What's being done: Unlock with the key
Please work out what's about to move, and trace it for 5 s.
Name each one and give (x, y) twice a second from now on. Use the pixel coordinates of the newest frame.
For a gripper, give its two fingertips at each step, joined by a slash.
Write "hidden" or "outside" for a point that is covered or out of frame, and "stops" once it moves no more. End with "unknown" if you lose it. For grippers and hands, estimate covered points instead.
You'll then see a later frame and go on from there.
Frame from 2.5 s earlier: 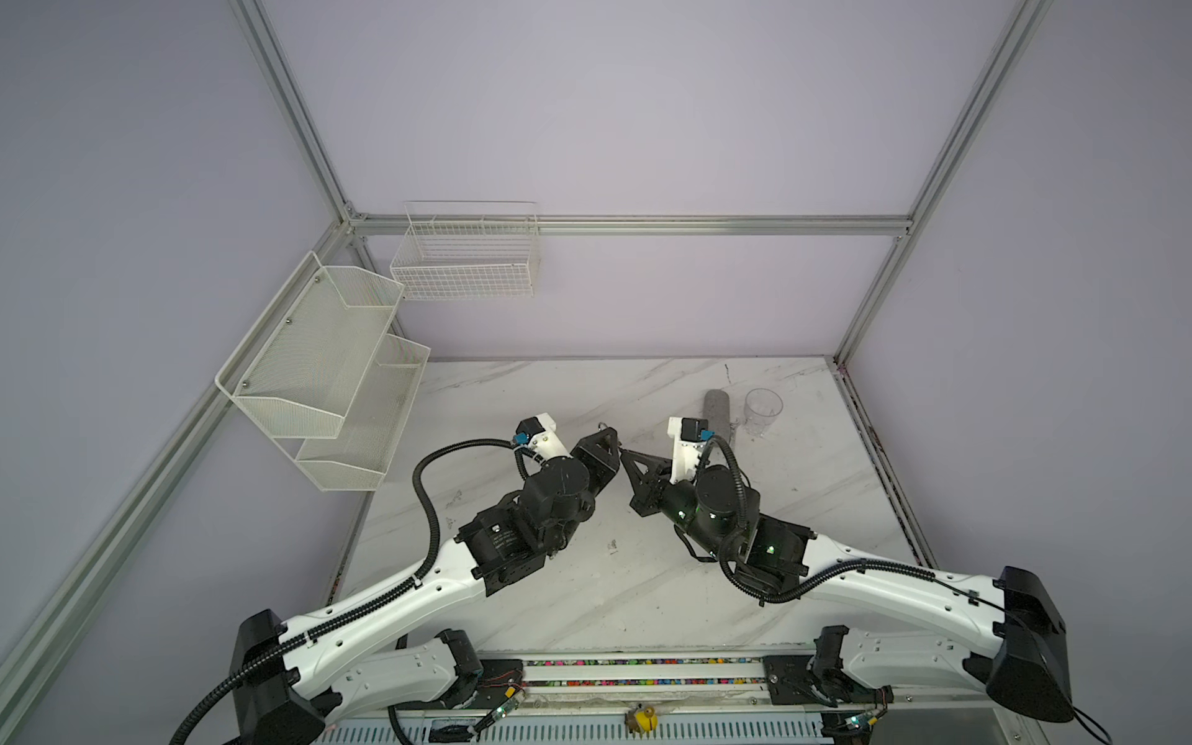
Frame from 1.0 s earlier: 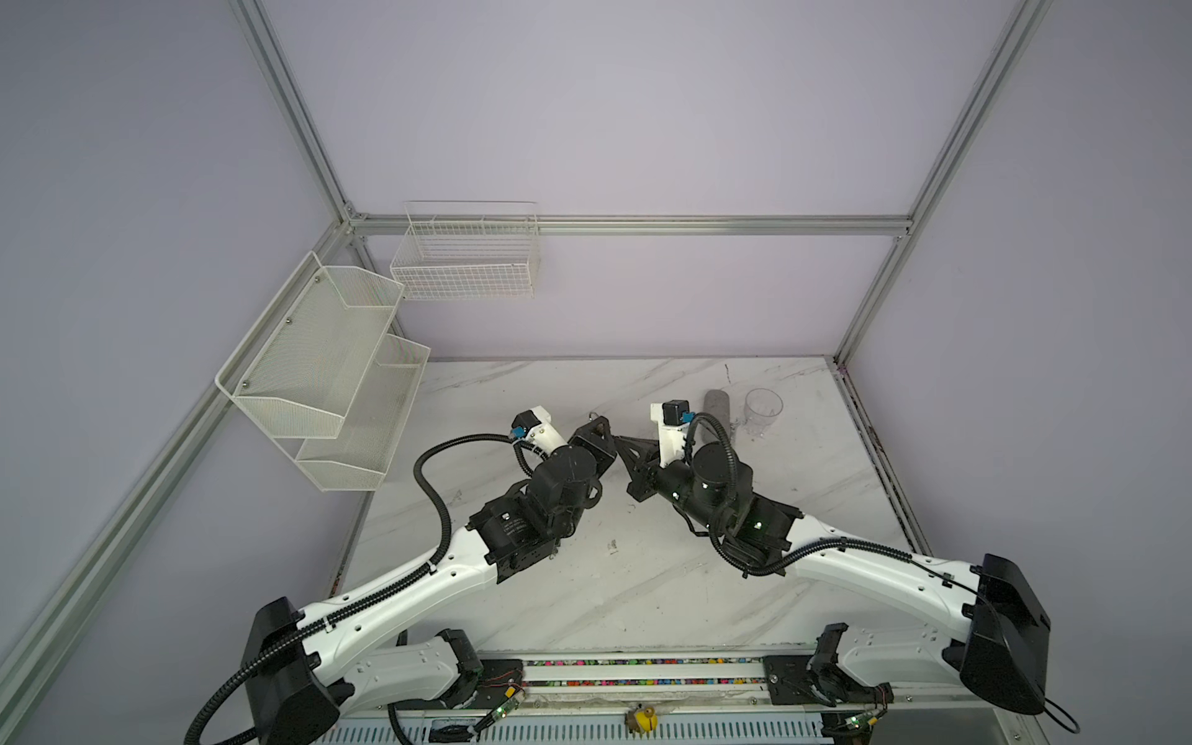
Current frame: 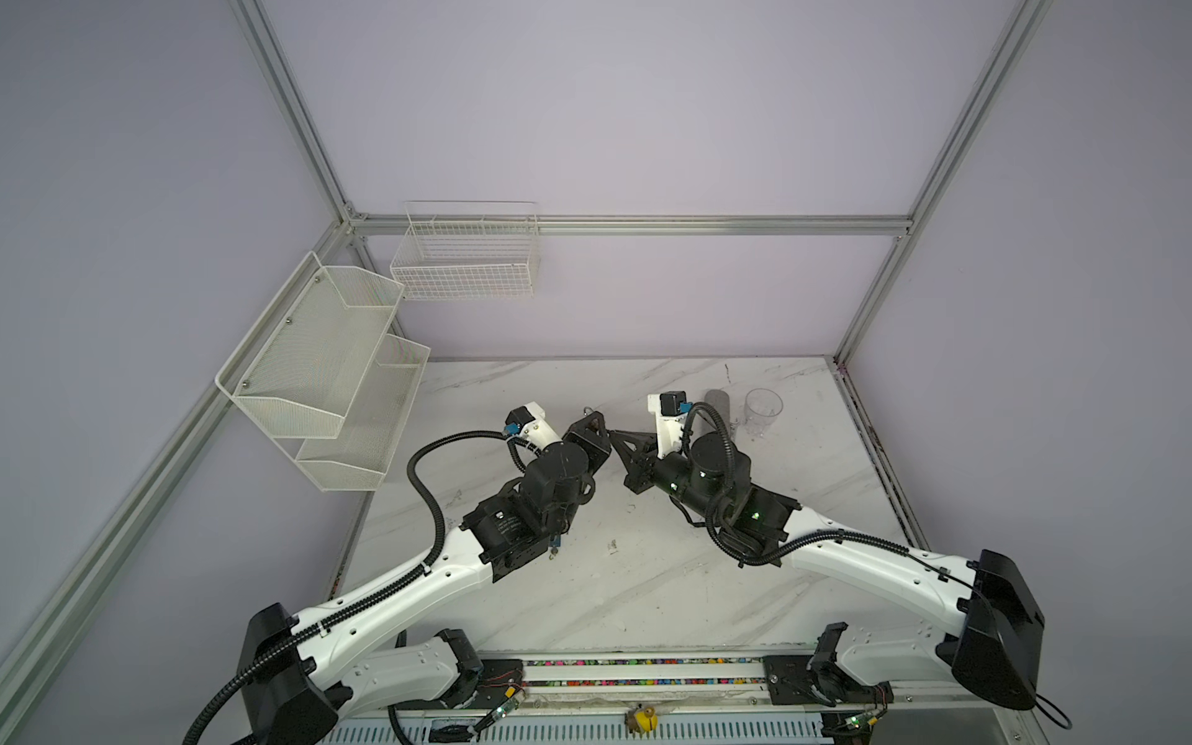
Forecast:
small padlock: (594, 419) (594, 430) (602, 430) (605, 425) (603, 415) (600, 406) (611, 423) (617, 428) (592, 425) (598, 422) (604, 421)
small key: (607, 430) (609, 440) (615, 441) (617, 436) (615, 425) (613, 415) (626, 434) (631, 440) (633, 436) (625, 432) (623, 434)
robot's right gripper: (609, 436)/(610, 436) (615, 446)/(616, 445) (618, 449)/(619, 448) (620, 442)/(621, 441) (619, 432)/(620, 432) (615, 422)/(616, 422) (632, 437)/(632, 436) (638, 443)/(639, 443) (643, 442)/(644, 441) (620, 447)/(621, 446) (628, 437)/(629, 437)

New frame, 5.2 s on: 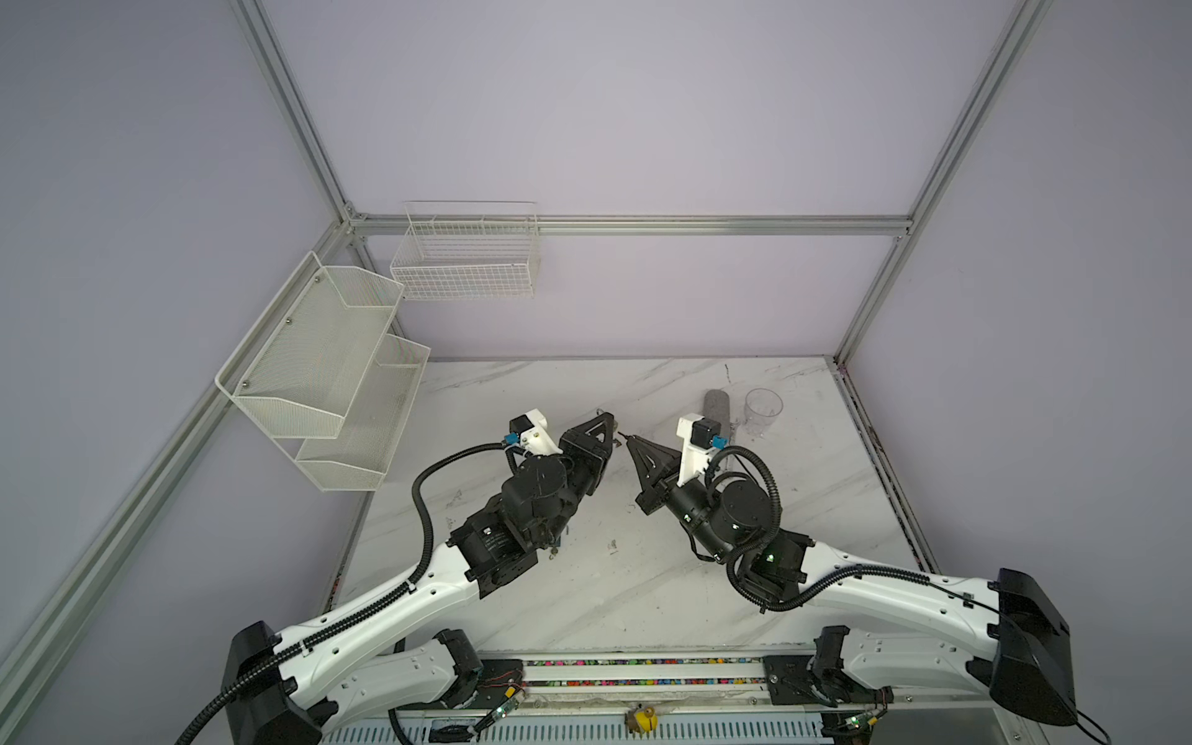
small padlock: (605, 421) (606, 421) (607, 421) (607, 421) (609, 417) (613, 406) (620, 392) (621, 405) (621, 416) (617, 422) (608, 427)
small key: (624, 436) (623, 434) (622, 434) (622, 430) (622, 427) (626, 416) (633, 405) (633, 419) (632, 431) (628, 436) (621, 439)
robot's left gripper: (608, 424)/(610, 416) (610, 424)/(612, 416) (611, 425)/(613, 417) (612, 424)/(614, 416) (615, 424)/(617, 416) (620, 411)/(623, 403) (628, 403)/(634, 396) (627, 417)/(634, 411) (624, 426)/(632, 420) (617, 433)/(626, 427) (612, 432)/(620, 426)
robot's right gripper: (629, 441)/(630, 441) (628, 441)/(629, 441) (628, 440)/(629, 440) (628, 437)/(629, 436) (627, 435)/(628, 434) (625, 419)/(626, 419) (635, 413)/(636, 413) (636, 428)/(637, 427) (637, 436)/(638, 435) (631, 439)/(632, 439) (621, 440)/(622, 439)

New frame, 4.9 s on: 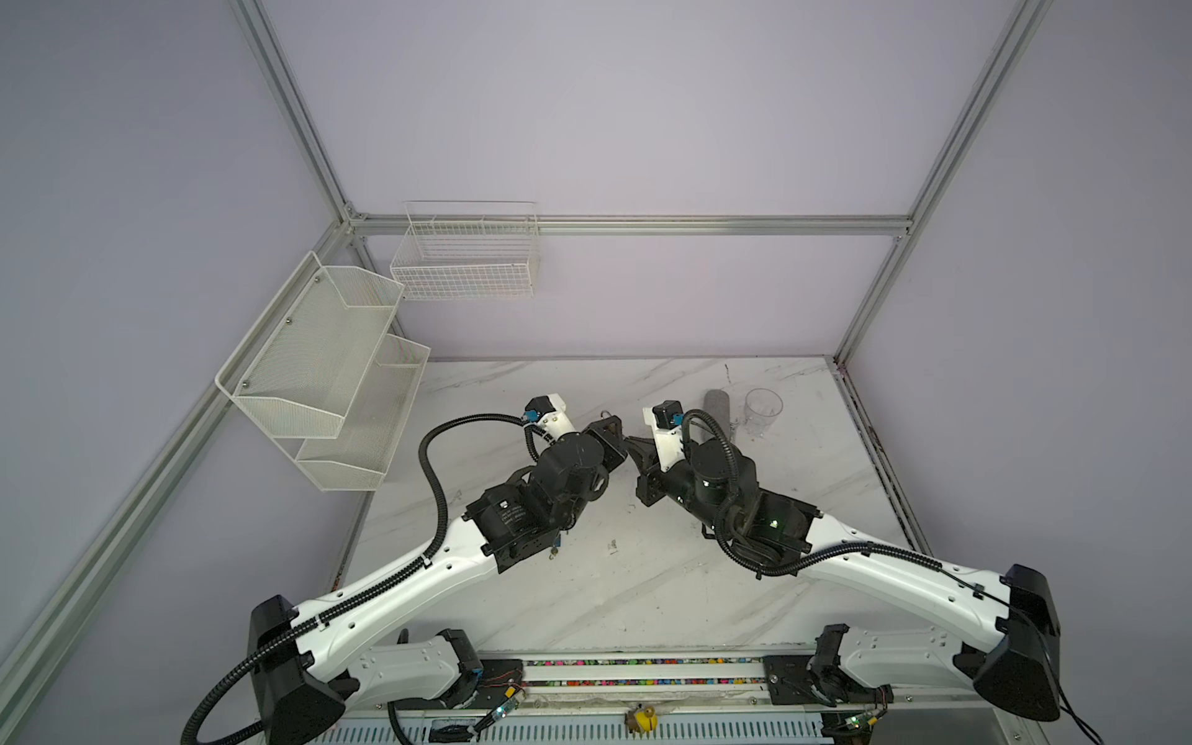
small padlock: (611, 425) (602, 432) (600, 453) (600, 460) (597, 469) (594, 475) (588, 466) (585, 461) stops
small key: (624, 438) (615, 441) (613, 462) (613, 468) (610, 475) (607, 481) (603, 472) (600, 466) stops
robot's left gripper: (615, 434)/(623, 427) (606, 445)/(614, 437) (604, 463)/(610, 455) (601, 472)/(608, 465) (600, 479)/(606, 471) (599, 487)/(603, 478) (596, 478)/(598, 469) (597, 473)/(598, 465) stops
robot's right gripper: (624, 442)/(625, 442) (615, 448)/(616, 448) (617, 463)/(618, 463) (616, 471)/(617, 471) (613, 475)/(614, 475) (613, 481)/(614, 481) (607, 474)/(608, 474) (603, 473)/(603, 472) (602, 464)/(603, 463) stops

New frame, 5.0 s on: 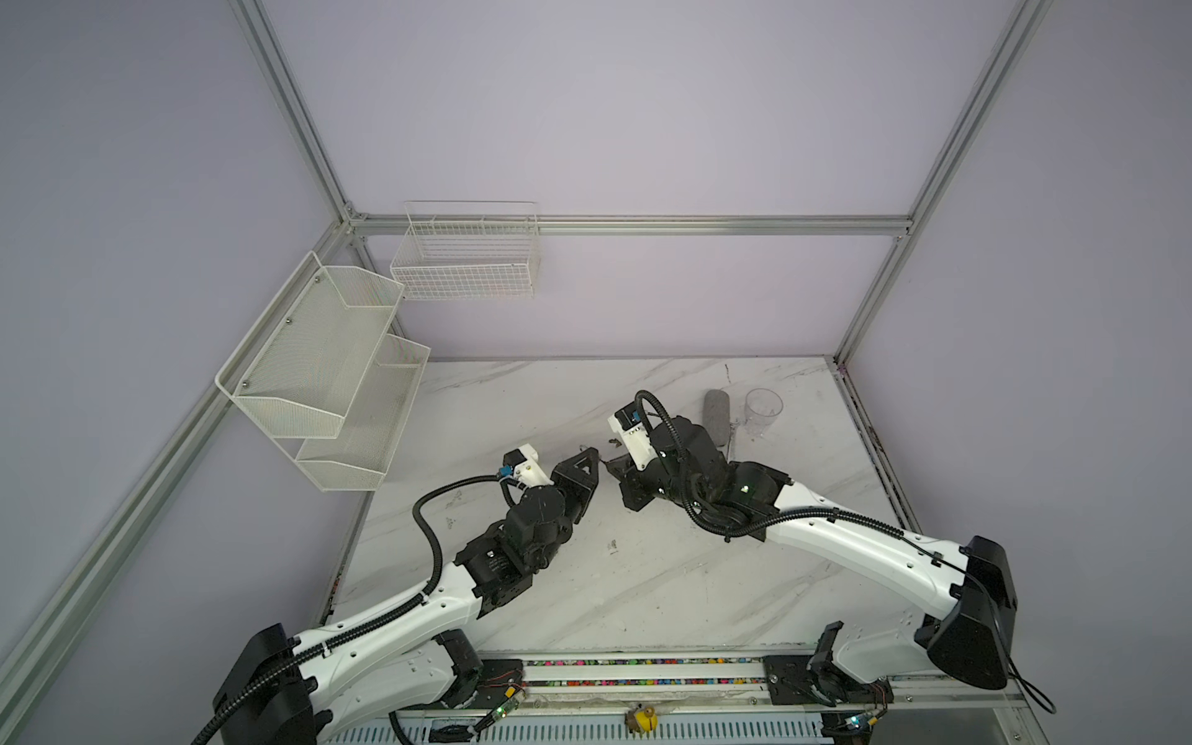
small padlock: (590, 454) (594, 473) (593, 490) (592, 492) (593, 490) (594, 488) (594, 488) (594, 488) (598, 481) (603, 475) (605, 456)
small key: (603, 462) (607, 479) (606, 497) (607, 500) (608, 498) (609, 497) (609, 495) (609, 494) (612, 486) (616, 481) (617, 463)
robot's left gripper: (598, 464)/(601, 457) (597, 477)/(601, 469) (592, 496)/(596, 487) (594, 496)/(598, 487) (595, 494)/(599, 485) (596, 494)/(600, 484) (598, 492)/(601, 483) (598, 492)/(601, 483) (599, 488)/(602, 479) (607, 481)/(610, 473) (611, 462)/(614, 454)
robot's right gripper: (608, 465)/(609, 464) (601, 472)/(606, 469) (628, 458)/(638, 454) (618, 499)/(628, 496) (614, 506)/(624, 501) (613, 506)/(619, 503) (611, 505)/(614, 504) (611, 500)/(612, 500) (608, 498)/(608, 498) (616, 488)/(616, 488) (612, 467)/(612, 467)

